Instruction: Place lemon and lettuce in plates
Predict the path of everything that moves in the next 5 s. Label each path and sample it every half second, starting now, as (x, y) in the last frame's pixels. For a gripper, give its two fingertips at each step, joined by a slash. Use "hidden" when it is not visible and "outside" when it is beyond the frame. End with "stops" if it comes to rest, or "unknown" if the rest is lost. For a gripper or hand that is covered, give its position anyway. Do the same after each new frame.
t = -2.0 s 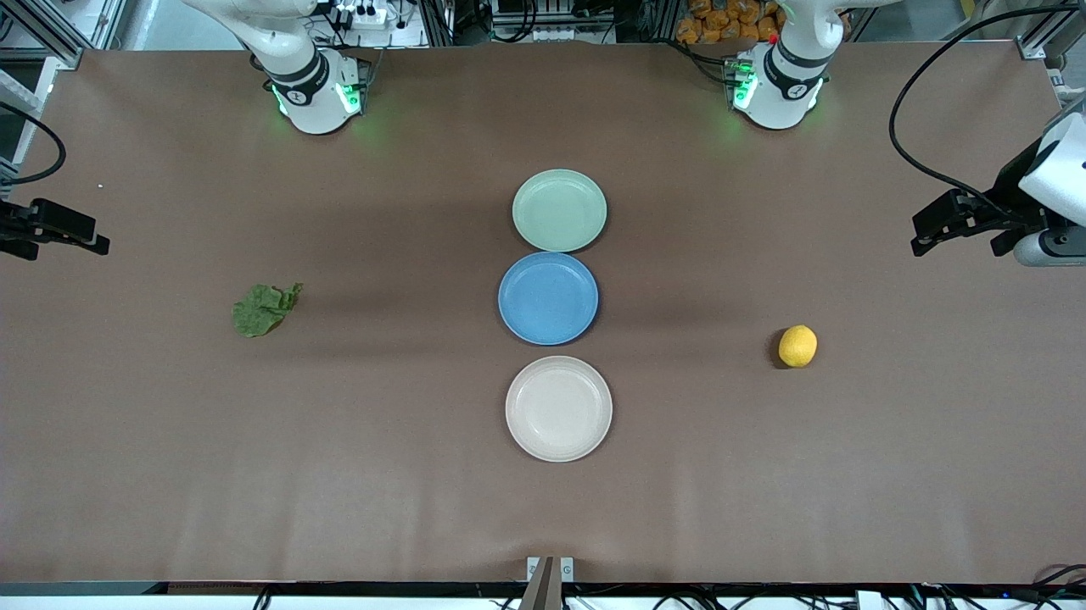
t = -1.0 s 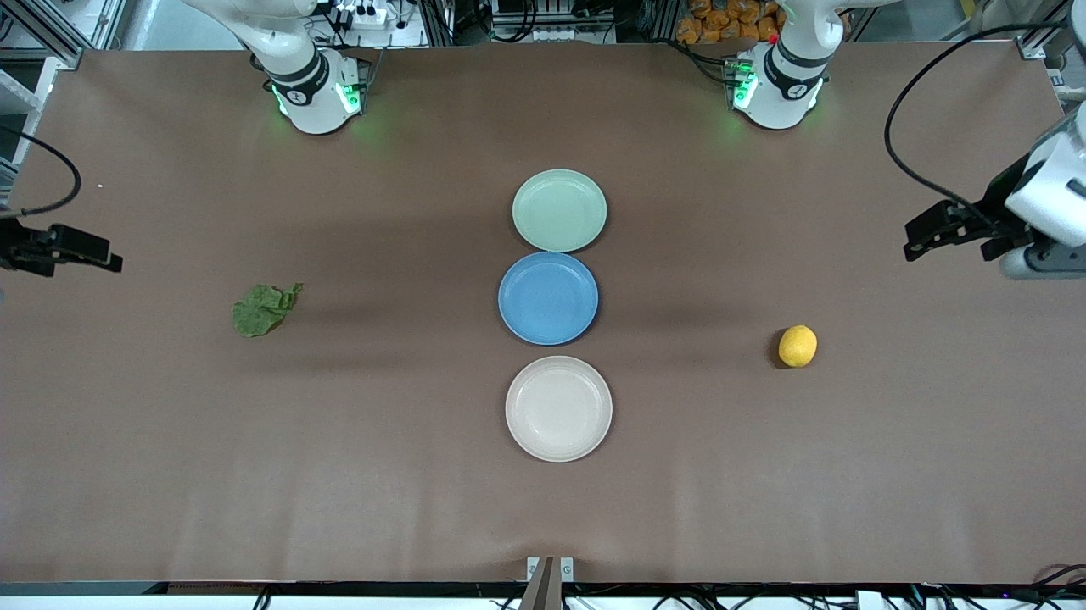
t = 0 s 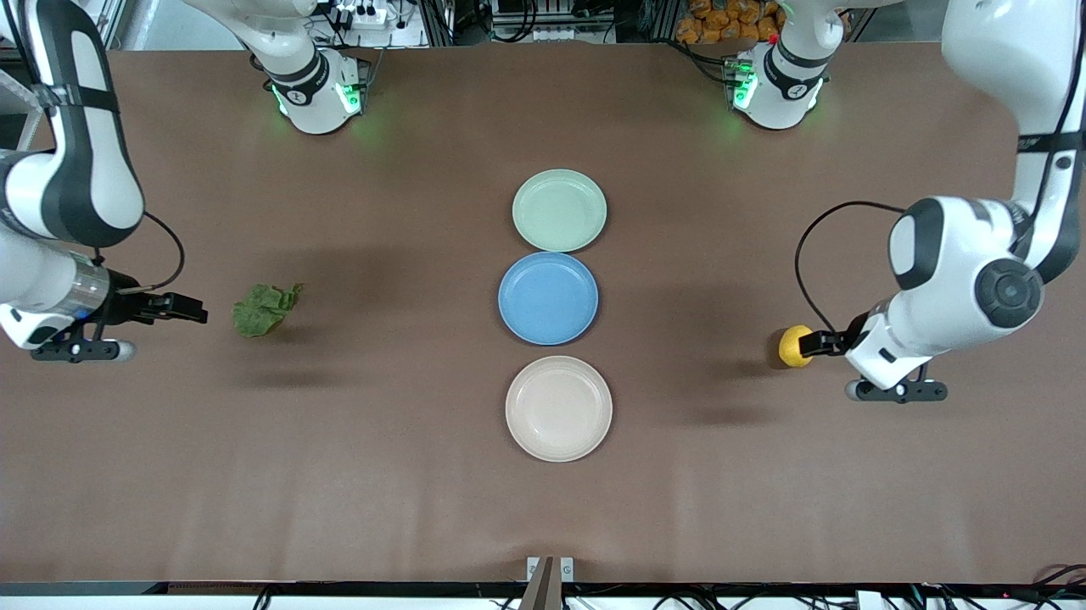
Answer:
yellow lemon: (798, 346) (798, 346) (798, 346) (798, 346) (797, 351) (780, 363) (742, 368) (696, 366) (658, 376) (621, 387) (584, 398)
green lettuce leaf: (265, 308) (265, 308) (265, 308) (265, 308) (265, 308) (265, 308) (265, 308) (266, 308) (292, 303) (321, 298) (350, 292)
robot's left gripper: (805, 353)/(856, 353) (779, 352)/(825, 354) (777, 348)/(822, 351) (774, 349)/(815, 351) (780, 352)/(812, 354) (772, 368)/(806, 371) (719, 372)/(753, 376) (675, 370)/(707, 371) (628, 389)/(660, 388) (584, 404)/(612, 401) (562, 406)/(589, 401)
robot's right gripper: (152, 319)/(202, 318) (192, 324)/(237, 324) (216, 316)/(257, 316) (227, 312)/(267, 312) (233, 312)/(273, 312) (236, 313)/(276, 313) (243, 314)/(269, 315) (256, 315)/(257, 315) (252, 312)/(253, 312) (259, 316)/(260, 316) (338, 300)/(340, 300)

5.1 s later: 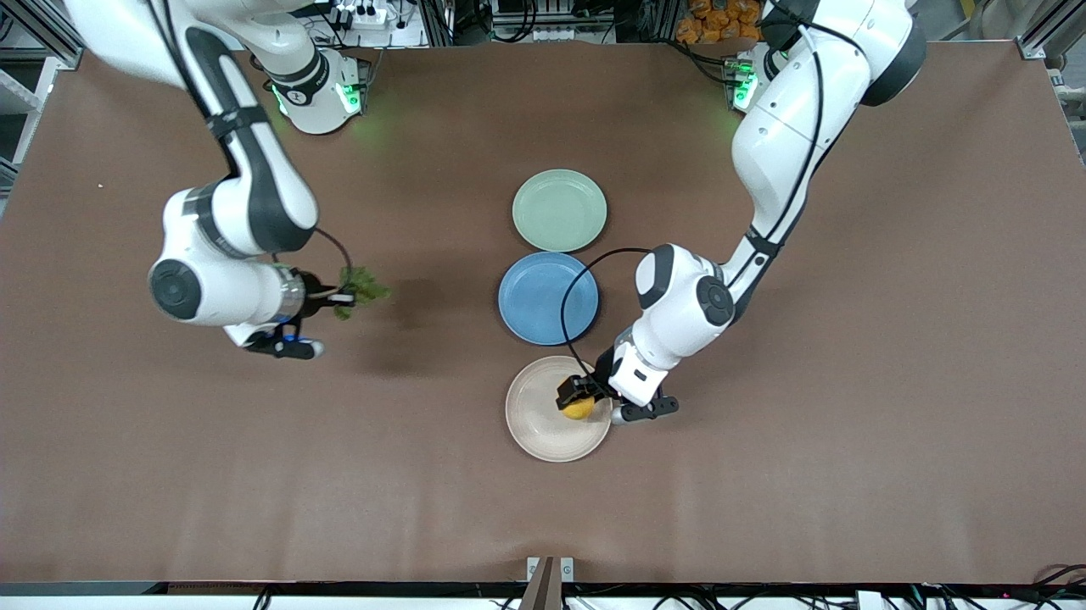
green lettuce leaf: (355, 291) (438, 257) (511, 227) (531, 219) (549, 213) (552, 219) stops
robot's left gripper: (558, 405)/(585, 400) (557, 405)/(583, 399) (555, 405)/(588, 398) (553, 414)/(590, 406) (571, 421)/(609, 411) (658, 404)/(703, 394) (732, 359)/(788, 354) (793, 309)/(854, 304) (825, 278)/(888, 271) (865, 275)/(934, 269) (873, 264)/(945, 259)
robot's right gripper: (349, 295)/(350, 296) (451, 252)/(452, 253) (511, 232)/(513, 232) (534, 220)/(536, 220) (541, 211)/(542, 211) (535, 209)/(548, 214) (522, 205)/(562, 219) (485, 235)/(531, 244) (377, 292)/(427, 300) (233, 320)/(289, 327) (165, 272)/(228, 281)

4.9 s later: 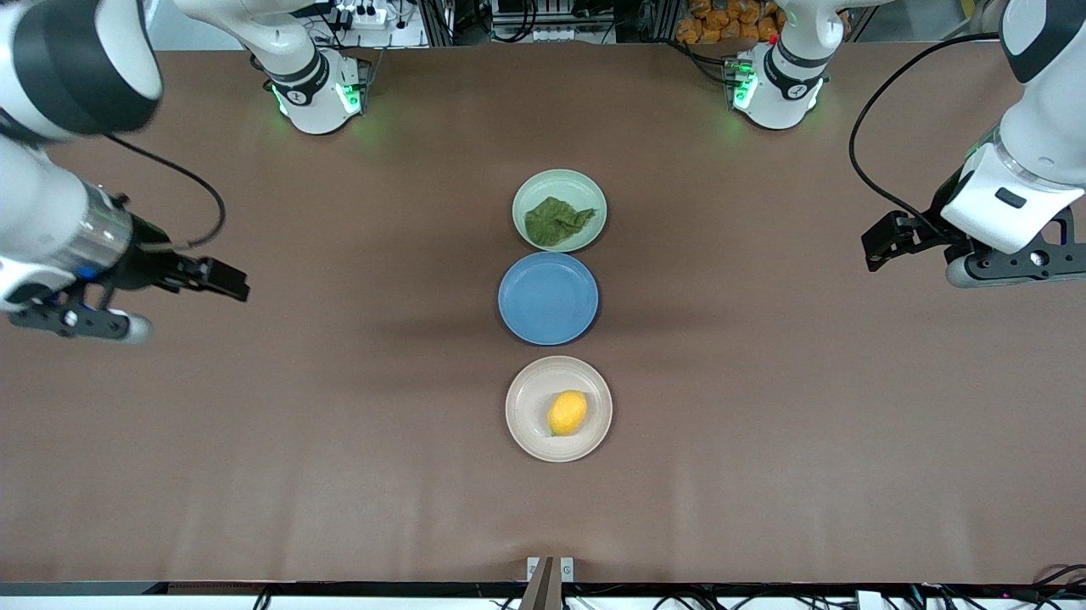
robot's left gripper: (872, 266)/(943, 260) (871, 257)/(943, 253) (866, 251)/(939, 247) (866, 251)/(939, 247) (866, 251)/(939, 247) (866, 248)/(939, 244) (872, 235)/(945, 230) (864, 233)/(936, 229) stops
robot's right gripper: (183, 287)/(244, 295) (141, 252)/(204, 261) (139, 249)/(202, 259) (133, 247)/(196, 258) (131, 247)/(193, 258) (130, 247)/(192, 258) (127, 248)/(190, 257) (128, 248)/(191, 257) (134, 248)/(198, 255) stops

